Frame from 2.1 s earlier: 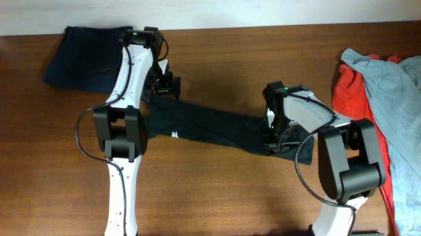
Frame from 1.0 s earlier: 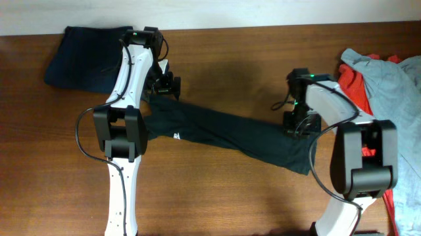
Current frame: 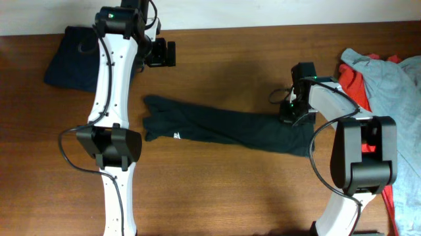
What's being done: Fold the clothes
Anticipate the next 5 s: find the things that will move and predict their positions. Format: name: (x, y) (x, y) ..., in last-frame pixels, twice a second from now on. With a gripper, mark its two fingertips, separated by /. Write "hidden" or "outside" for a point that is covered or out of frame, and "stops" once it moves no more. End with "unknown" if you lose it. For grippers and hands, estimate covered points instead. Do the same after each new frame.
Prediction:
dark green shirt: (227, 127) (227, 119) (227, 119) (227, 119) (227, 119) (227, 119) (227, 119) (234, 117) (246, 115) (258, 112) (254, 111)
robot's left gripper: (142, 67)/(173, 64) (143, 66)/(174, 63) (181, 83)/(186, 83) (218, 115)/(218, 115) (212, 133)/(212, 133) (199, 121)/(201, 121) (165, 107)/(171, 107) (167, 101)/(167, 101) (128, 79)/(128, 79) (102, 85)/(104, 84) (101, 86)/(105, 84)
robot's right gripper: (288, 120)/(288, 120) (288, 107)/(293, 107) (289, 102)/(300, 103) (290, 103)/(299, 104) (290, 103)/(299, 104) (308, 99)/(324, 101) (298, 109)/(310, 110) (295, 112)/(296, 112) (318, 103)/(318, 103) (334, 88)/(334, 88) (297, 90)/(297, 90)

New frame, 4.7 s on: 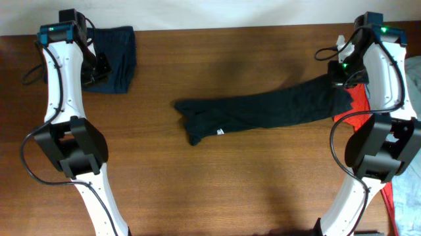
dark green shirt: (264, 109) (247, 113) (233, 115) (234, 115) (234, 115) (241, 115) (278, 108) (280, 107) (260, 110) (247, 112) (244, 112)
robot's left gripper: (101, 86)/(105, 84) (101, 86)/(105, 84) (100, 86)/(106, 84) (97, 89)/(110, 83) (102, 88)/(114, 83) (104, 88)/(117, 83) (104, 88)/(117, 83) (104, 87)/(117, 82) (104, 86)/(117, 81) (104, 86)/(117, 81) (115, 82)/(128, 77)
robot's right gripper: (333, 86)/(333, 86) (272, 94)/(272, 94) (240, 104)/(242, 103) (246, 108)/(260, 106) (282, 101)/(294, 103) (277, 110)/(277, 110) (323, 95)/(323, 95) (312, 89)/(312, 89) (268, 96)/(268, 96) (252, 100)/(252, 100) (238, 105)/(238, 105)

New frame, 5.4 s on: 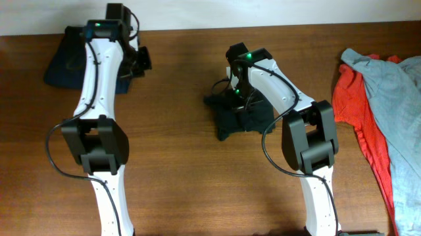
dark green shirt: (241, 113) (287, 108) (285, 111) (273, 110) (270, 109) (270, 109) (270, 109) (269, 109) (267, 108) (264, 107) (264, 107)
robot's left gripper: (143, 76)/(143, 76) (152, 79)/(152, 79) (152, 77)/(152, 77) (161, 76)/(161, 76) (230, 93)/(230, 93) (248, 98)/(248, 98) (253, 104)/(253, 104) (251, 109)/(251, 109) (252, 108)/(252, 108) (251, 108)/(251, 108) (238, 99)/(238, 99)
robot's right gripper: (240, 110)/(240, 110) (284, 105)/(284, 105) (290, 101)/(291, 101) (271, 99)/(272, 99) (271, 98)/(271, 98) (271, 98)/(271, 98) (271, 98)/(271, 98) (267, 99)/(268, 99) (260, 97)/(261, 97) (252, 93)/(252, 93) (247, 96)/(248, 96)

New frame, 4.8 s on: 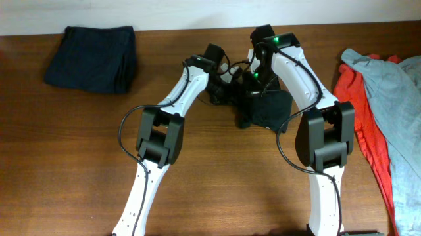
robot's left gripper: (243, 104)/(243, 104) (232, 99)/(232, 99) (213, 76)/(213, 76) (254, 87)/(254, 87) (234, 99)/(234, 99) (235, 72)/(235, 72) (248, 88)/(248, 88) (242, 95)/(242, 95) (242, 83)/(242, 83) (243, 92)/(243, 92) (251, 104)/(251, 104)
robot's right gripper: (251, 96)/(251, 96) (240, 95)/(249, 94) (252, 83)/(265, 84) (276, 94)/(276, 94) (272, 98)/(273, 98) (268, 97)/(271, 97) (269, 109)/(269, 109) (268, 125)/(268, 125) (270, 101)/(270, 101) (271, 99)/(271, 99) (269, 101)/(269, 101)

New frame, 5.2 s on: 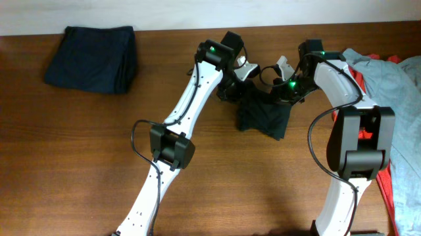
dark green shirt: (264, 112) (261, 112) (260, 111) (260, 111) (260, 112) (261, 113) (261, 113) (262, 113) (258, 109) (227, 80) (151, 22)
robot's left gripper: (251, 105)/(251, 105) (243, 115)/(243, 115) (241, 112)/(241, 112) (246, 95)/(246, 95) (244, 95)/(244, 95) (227, 77)/(252, 84) (233, 99)/(255, 106) (235, 102)/(259, 110) (247, 109)/(249, 109) (229, 78)/(231, 78) (135, 18)/(138, 17)
robot's right gripper: (267, 102)/(267, 102) (270, 101)/(270, 101) (268, 95)/(273, 96) (273, 113)/(273, 113) (268, 129)/(268, 129) (274, 107)/(275, 108) (295, 107)/(297, 108) (294, 107)/(298, 108) (288, 105)/(308, 111) (288, 97)/(311, 101) (288, 97)/(311, 101)

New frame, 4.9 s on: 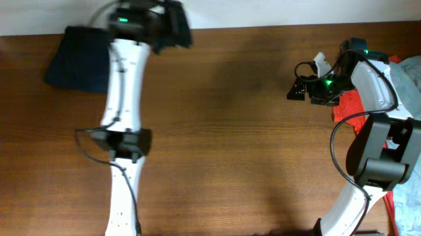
dark green shirt: (170, 25) (76, 9) (92, 28) (96, 49) (94, 55) (93, 56) stops
robot's left gripper: (162, 26)/(165, 26) (61, 2)/outside (87, 28)/(88, 26) (90, 58)/(91, 56) (88, 82)/(98, 58) (68, 53)/(72, 42) (79, 43)/(82, 38) (104, 75)/(107, 70) (98, 51)/(100, 47) (83, 63)/(84, 62) (70, 79)/(74, 75)

